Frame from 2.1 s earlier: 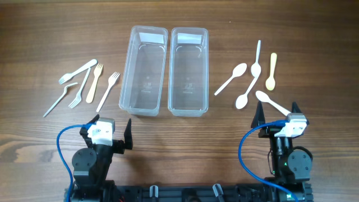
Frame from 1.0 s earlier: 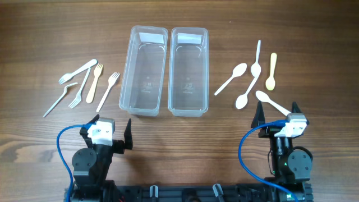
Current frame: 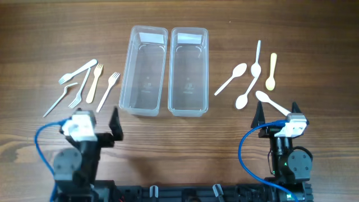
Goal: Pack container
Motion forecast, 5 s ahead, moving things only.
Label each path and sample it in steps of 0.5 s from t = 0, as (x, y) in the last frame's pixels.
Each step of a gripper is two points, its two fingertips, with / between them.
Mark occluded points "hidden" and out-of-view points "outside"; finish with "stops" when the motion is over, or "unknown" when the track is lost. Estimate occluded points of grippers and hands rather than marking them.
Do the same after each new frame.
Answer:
white plastic fork: (109, 91) (109, 91) (109, 91) (109, 91) (109, 91) (109, 90) (110, 89) (109, 88) (108, 88) (106, 88) (118, 86)
robot's left gripper: (82, 108)/(115, 108) (58, 62)/(96, 57) (75, 74)/(103, 74) (85, 78)/(110, 85) (98, 90)/(117, 96) (98, 87)/(115, 92) (111, 85)/(116, 87) (90, 60)/(90, 60) (95, 75)/(111, 80) (106, 87)/(110, 88) (99, 67)/(99, 67)

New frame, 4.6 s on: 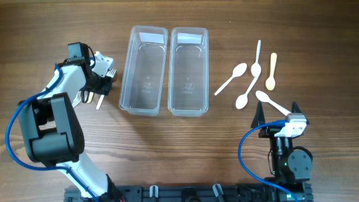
white plastic fork: (106, 88) (121, 85) (136, 82) (151, 79) stops
robot's left gripper: (108, 87)/(108, 87) (91, 51)/(91, 51) (143, 54)/(144, 54) (98, 47)/(127, 54) (76, 72)/(94, 72) (79, 79)/(100, 80) (90, 69)/(102, 71) (97, 75)/(108, 77) (92, 77)/(102, 78) (96, 78)/(100, 78) (93, 75)/(93, 75)

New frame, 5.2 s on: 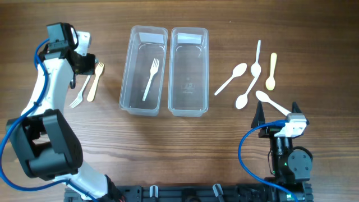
yellow plastic fork: (96, 81) (96, 81) (96, 81) (98, 76) (130, 77) (137, 82) (141, 86) stops
slim white plastic fork: (81, 90) (81, 90) (81, 90) (81, 90) hidden hidden (81, 90) (84, 83) (90, 64) (97, 46) (127, 55)
robot's left gripper: (84, 64)/(90, 65) (94, 69)/(105, 71) (100, 70)/(105, 71) (89, 57)/(94, 58) (132, 62)/(137, 63) (91, 42)/(117, 45) (61, 78)/(78, 80) (80, 87)/(91, 89) (88, 91)/(88, 91) (86, 54)/(86, 54) (144, 50)/(146, 51)

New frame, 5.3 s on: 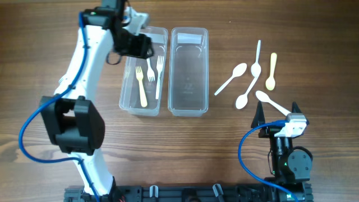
slim white plastic fork: hidden (59, 97) (59, 97) (61, 99) (90, 91) (132, 76) (149, 71) stops
pale blue plastic fork: (78, 71) (78, 71) (78, 71) (78, 71) (77, 71) (77, 70) (76, 70) (76, 70) (77, 74) (77, 80) (77, 80)
robot's left gripper: (141, 50)/(155, 53) (35, 70)/(54, 66) (49, 83)/(72, 88) (65, 96)/(69, 97) (68, 51)/(69, 51) (140, 52)/(148, 55) (95, 39)/(108, 25) (82, 43)/(86, 26) (90, 68)/(94, 52) (90, 85)/(97, 67) (71, 85)/(85, 73)

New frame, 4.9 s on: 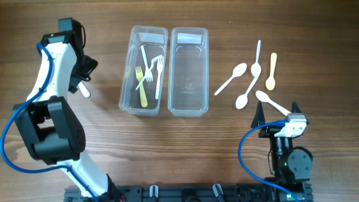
pale blue plastic fork: (77, 80) (77, 80) (77, 80) (78, 78) (81, 75) (85, 74) (96, 71) (114, 68) (132, 65) (138, 70) (136, 80)
robot's left gripper: (73, 89)/(88, 72) (67, 79)/(80, 68) (79, 93)/(92, 84) (86, 89)/(88, 88) (71, 80)/(86, 71) (79, 75)/(88, 67) (85, 74)/(91, 71) (77, 66)/(77, 66) (131, 52)/(132, 52) (125, 50)/(150, 54) (15, 41)/(47, 31)

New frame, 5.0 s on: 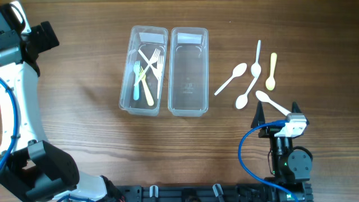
yellow plastic spoon: (272, 73) (272, 73) (272, 73) (272, 73) (272, 73) (272, 73) (281, 35) (220, 41) (186, 60) (181, 65) (181, 65)
robot's right gripper: (259, 102)/(290, 102) (286, 79)/(325, 84) (267, 5)/(301, 6) (274, 46)/(292, 48) (267, 63)/(281, 64) (270, 69)/(277, 70) (282, 42)/(283, 42) (199, 30)/(199, 30) (199, 34)/(213, 32) (260, 39)/(273, 41) (251, 61)/(261, 62)

